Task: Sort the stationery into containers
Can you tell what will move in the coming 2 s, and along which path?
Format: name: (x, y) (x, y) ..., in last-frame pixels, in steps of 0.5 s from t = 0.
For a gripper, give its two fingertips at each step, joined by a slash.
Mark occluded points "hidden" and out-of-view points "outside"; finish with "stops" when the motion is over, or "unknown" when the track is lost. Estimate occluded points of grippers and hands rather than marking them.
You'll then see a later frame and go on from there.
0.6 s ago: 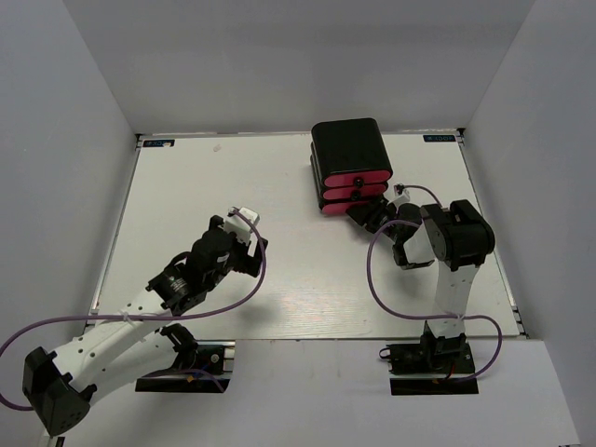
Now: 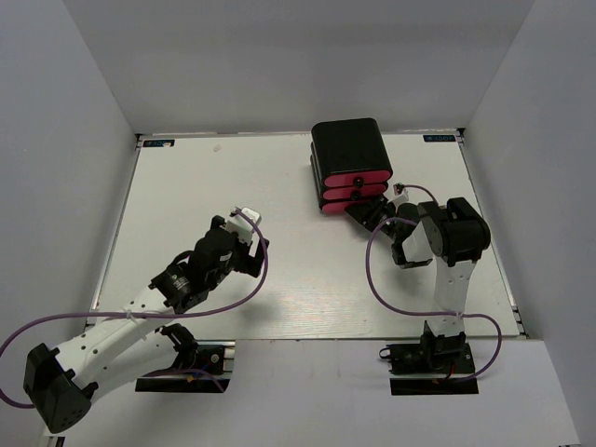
robot's right gripper: (347, 207)/(351, 210) (347, 204)/(351, 207) (354, 206)/(362, 212) (367, 200)/(387, 198) (398, 218)/(428, 209)

